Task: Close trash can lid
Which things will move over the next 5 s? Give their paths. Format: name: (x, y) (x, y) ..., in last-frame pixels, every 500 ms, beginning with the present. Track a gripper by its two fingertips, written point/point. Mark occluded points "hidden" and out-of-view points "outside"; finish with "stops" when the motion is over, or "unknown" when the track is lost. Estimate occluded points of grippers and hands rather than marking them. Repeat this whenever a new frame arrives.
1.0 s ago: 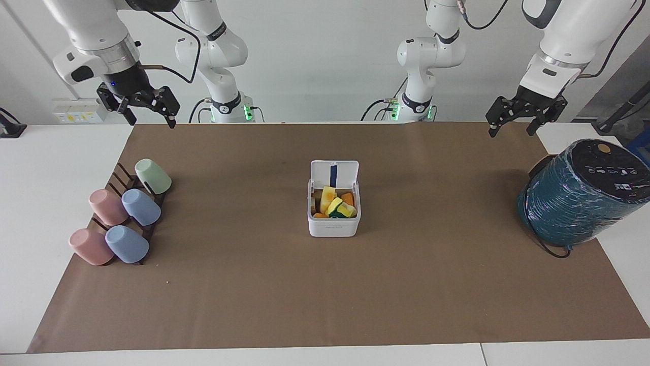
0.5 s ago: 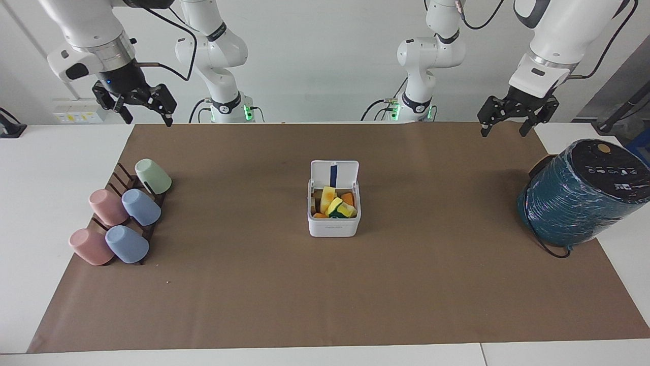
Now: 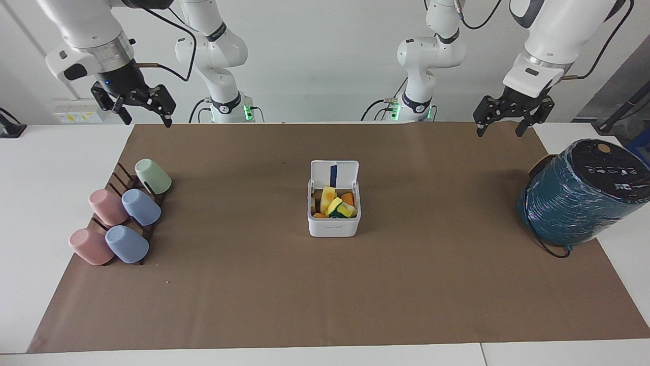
white trash can lid: (334, 175) (334, 175) (334, 175) (334, 175) (334, 178) (333, 186) (333, 197) stops
right gripper: (479, 137)/(519, 136) (379, 139)/(414, 140) (367, 139)/(383, 139) (346, 151)/(350, 151) (342, 168)/(345, 168) (345, 189)/(348, 189) (343, 204)/(346, 204) (340, 207)/(343, 207) (337, 207)/(340, 207) (329, 202)/(332, 202) (343, 191)/(351, 191)

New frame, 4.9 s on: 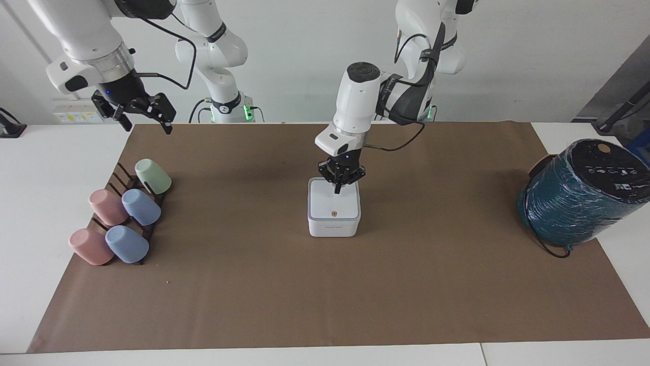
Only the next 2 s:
right gripper: (335, 193)/(339, 193) (391, 180)/(424, 180) (441, 161)/(478, 161) (480, 136)/(519, 134) (496, 131)/(534, 128)

